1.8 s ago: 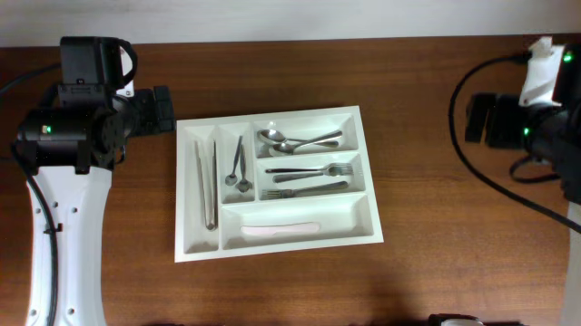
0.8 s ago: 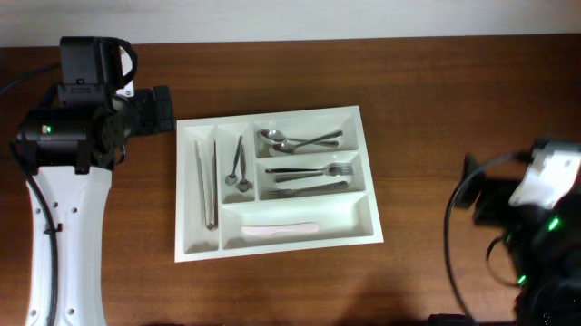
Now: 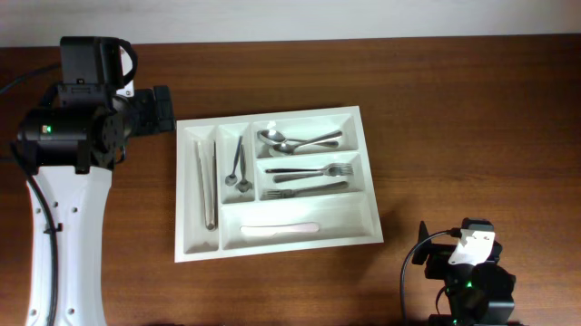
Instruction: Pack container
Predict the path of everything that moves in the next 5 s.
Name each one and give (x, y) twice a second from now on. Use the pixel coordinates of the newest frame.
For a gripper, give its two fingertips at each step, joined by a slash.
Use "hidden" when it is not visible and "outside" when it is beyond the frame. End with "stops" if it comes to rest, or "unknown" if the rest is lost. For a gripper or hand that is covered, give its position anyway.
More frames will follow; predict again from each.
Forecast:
robot's left gripper: (103, 112)/(162, 105) (103, 112)/(162, 105) (103, 112)/(162, 105) (104, 112)/(162, 105) (81, 118)/(146, 108) (105, 196)/(163, 185) (133, 229)/(183, 220) (137, 232)/(186, 223) stops
robot's right gripper: (423, 223)/(472, 227) (418, 228)/(464, 231) stops

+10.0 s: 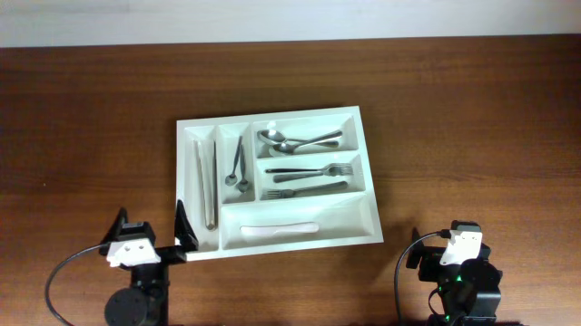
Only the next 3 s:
robot's left gripper: (126, 209)/(178, 201) (138, 213)/(187, 206) stops
robot's right gripper: (416, 230)/(462, 233) (416, 230)/(462, 233) (416, 230)/(462, 233) (416, 229)/(462, 232) (430, 194)/(481, 198) (428, 193)/(477, 197) (424, 197)/(473, 200)

